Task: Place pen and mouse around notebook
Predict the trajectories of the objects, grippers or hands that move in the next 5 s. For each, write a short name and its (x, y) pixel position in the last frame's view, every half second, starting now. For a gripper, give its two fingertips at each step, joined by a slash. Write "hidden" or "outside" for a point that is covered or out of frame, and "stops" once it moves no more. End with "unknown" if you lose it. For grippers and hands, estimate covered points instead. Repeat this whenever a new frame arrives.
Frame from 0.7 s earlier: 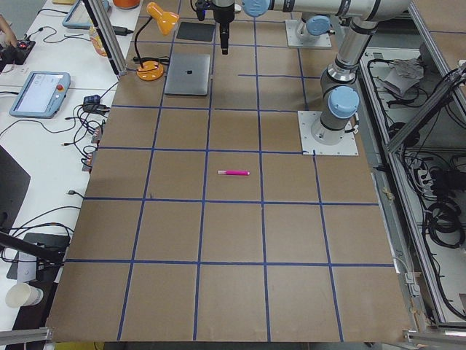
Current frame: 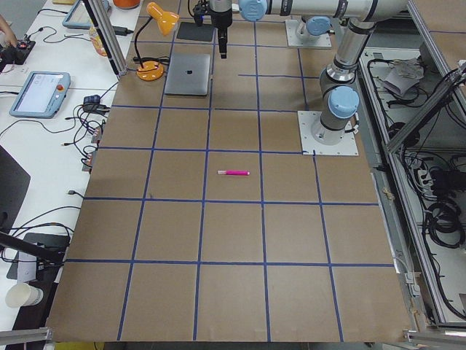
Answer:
pink pen: (234, 173) (234, 173) (234, 173) (234, 171) (234, 170) (234, 166) (228, 134) (226, 100) (229, 75) stops
right gripper: (224, 58)/(224, 54) (222, 104)/(222, 98) (220, 147)/(220, 139) (224, 156)/(224, 149) (228, 164)/(228, 159) (232, 171)/(232, 166) (227, 138)/(226, 135) (227, 103)/(224, 101) (231, 77)/(227, 76) (232, 75)/(228, 75) (235, 75)/(228, 74)

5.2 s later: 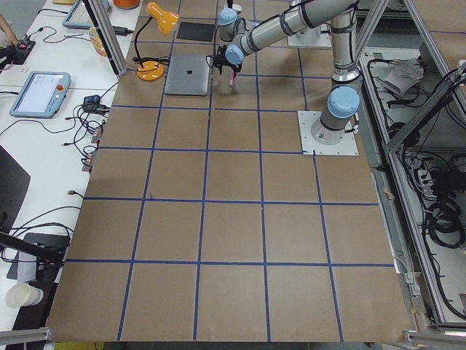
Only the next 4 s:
white computer mouse: (232, 8) hidden hidden hidden (193, 25) (193, 28) stops
right gripper: (236, 75)/(228, 74) (229, 75)/(224, 72) (222, 76)/(220, 71) (224, 66)/(223, 61) (226, 53)/(226, 49) (220, 50)/(220, 46) (215, 50)/(215, 45) stops
left gripper: (230, 10)/(230, 5) outside outside outside (190, 28)/(191, 22) (189, 31)/(189, 25) (189, 33)/(189, 27) (191, 24)/(192, 18) (194, 15)/(195, 9)

